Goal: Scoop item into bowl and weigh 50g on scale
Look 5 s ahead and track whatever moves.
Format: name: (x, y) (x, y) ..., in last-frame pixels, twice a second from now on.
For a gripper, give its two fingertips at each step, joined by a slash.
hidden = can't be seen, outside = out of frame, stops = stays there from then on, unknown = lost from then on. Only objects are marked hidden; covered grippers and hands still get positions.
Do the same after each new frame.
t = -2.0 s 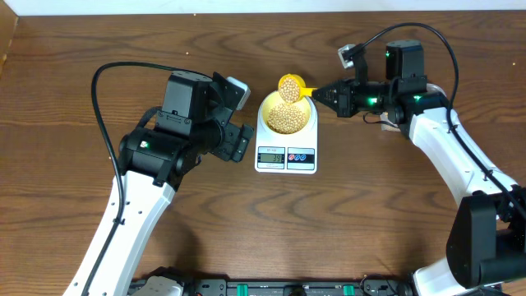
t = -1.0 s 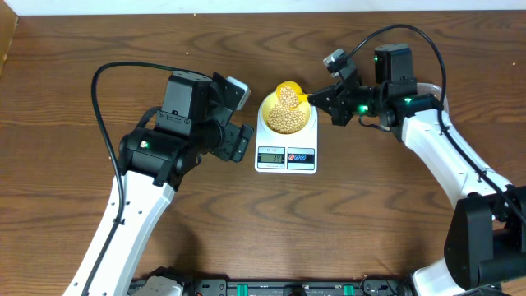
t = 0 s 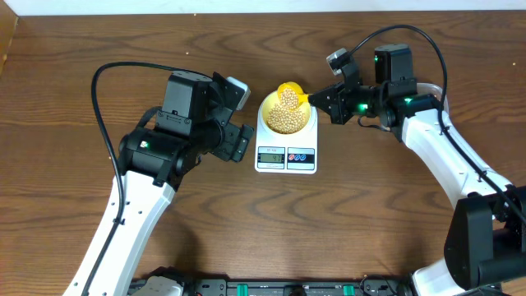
yellow plastic scoop: (297, 96) (297, 96) (298, 95) (301, 95) (303, 95) (311, 91) (349, 76) (400, 78) (415, 80) (421, 82) (427, 83)
robot's right gripper: (310, 98)/(310, 98) (311, 98)/(311, 98) (313, 98)/(313, 98) (311, 100)/(311, 100) (318, 97)/(318, 97) (318, 96)/(318, 96) (368, 80)/(368, 80) (421, 81)/(421, 81) (431, 100)/(431, 100) (424, 105)/(424, 105) (431, 93)/(431, 93)

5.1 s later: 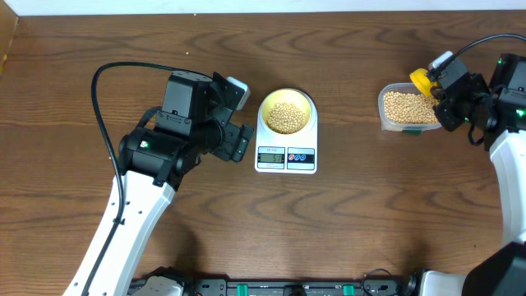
yellow plastic scoop: (428, 84) (395, 79) (346, 78) (302, 86) (294, 99) (296, 102) (295, 104) (294, 107) (294, 109) (293, 111) (293, 113)
robot's right gripper: (434, 91)/(434, 91) (418, 88)/(418, 88) (354, 81)/(354, 81) (310, 92)/(310, 92) (306, 101)/(306, 101) (306, 104)/(306, 104) (308, 111)/(308, 111) (306, 113)/(306, 113) (304, 115)/(304, 115) (302, 118)/(302, 118) (307, 116)/(307, 116)

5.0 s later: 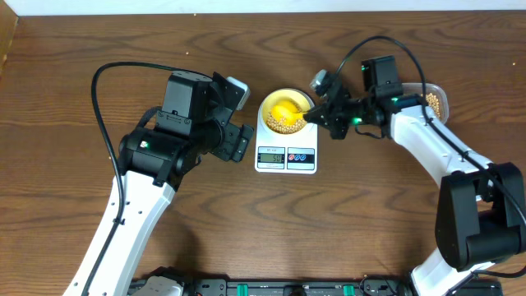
yellow plastic scoop: (293, 113) (293, 108) (293, 102) (305, 90) (325, 74) (353, 66) (392, 73) (423, 90) (440, 103) (442, 105) (432, 102)
robot's right gripper: (307, 116)/(307, 116) (309, 107)/(309, 107) (308, 105)/(308, 105) (308, 94)/(308, 94) (322, 81)/(322, 81) (371, 68)/(371, 68) (401, 78)/(401, 78) (426, 101)/(426, 101) (448, 108)/(448, 108) (448, 108)/(448, 108) (441, 106)/(441, 106)

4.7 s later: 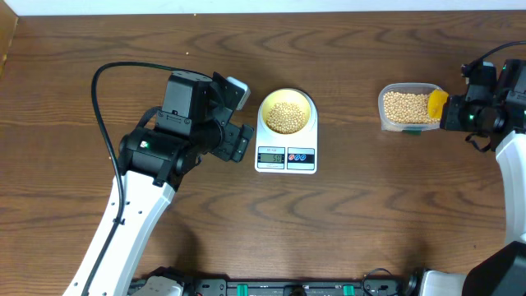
yellow plastic scoop: (443, 105) (427, 100) (419, 96) (420, 97) (426, 98) (432, 100) (424, 103) (424, 108) (426, 114) stops
robot's right gripper: (446, 107)/(446, 107) (432, 104)/(432, 104) (426, 101)/(426, 101) (421, 101)/(421, 101) (430, 102)/(430, 102) (436, 97)/(436, 97) (424, 96)/(427, 100) (412, 97)/(432, 116) (405, 108)/(436, 128) (407, 121)/(444, 130) (415, 120)/(457, 117)

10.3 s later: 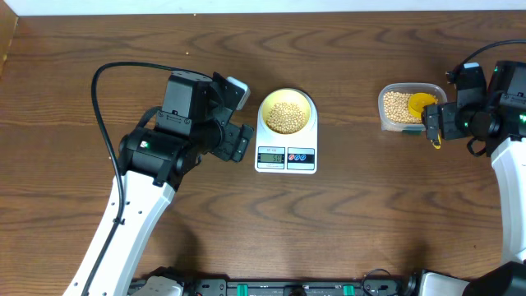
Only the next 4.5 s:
robot's right gripper: (424, 116)/(469, 108) (424, 116)/(469, 108) (424, 116)/(469, 108) (423, 115)/(469, 108) (423, 103)/(475, 90) (415, 114)/(472, 98) (411, 139)/(471, 126) (407, 157)/(466, 148) (400, 159)/(457, 150) (392, 164)/(443, 153)

